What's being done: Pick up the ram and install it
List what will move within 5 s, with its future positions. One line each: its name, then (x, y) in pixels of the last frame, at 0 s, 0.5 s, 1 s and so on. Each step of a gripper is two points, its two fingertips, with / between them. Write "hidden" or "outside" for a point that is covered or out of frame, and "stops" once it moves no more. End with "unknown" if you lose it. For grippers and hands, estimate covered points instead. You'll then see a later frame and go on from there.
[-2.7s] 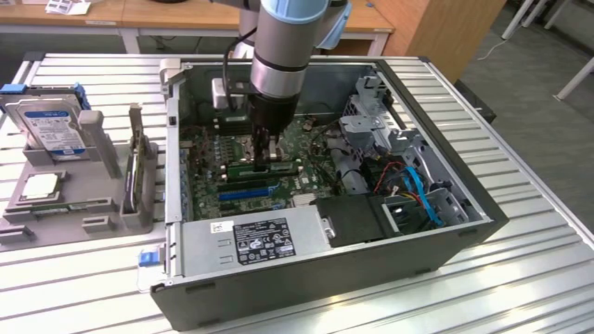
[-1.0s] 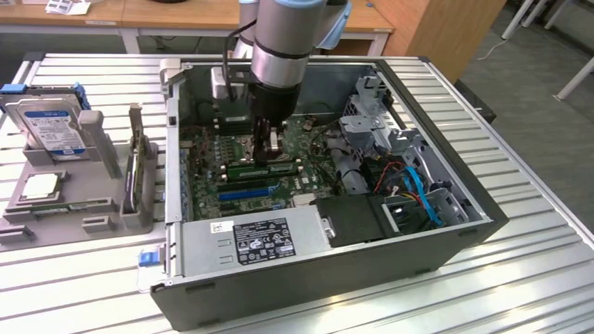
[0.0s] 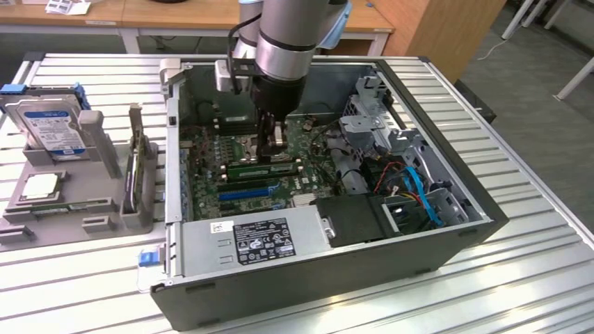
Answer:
gripper: (261, 155)/(263, 161) (264, 157)/(264, 158) (275, 154)/(275, 154) (280, 151)/(281, 152) (282, 147)/(282, 147) (283, 144)/(283, 144) (283, 144)/(283, 144) (284, 144)/(284, 144) (285, 143)/(285, 144) (294, 143)/(294, 143) (296, 143)/(296, 143)

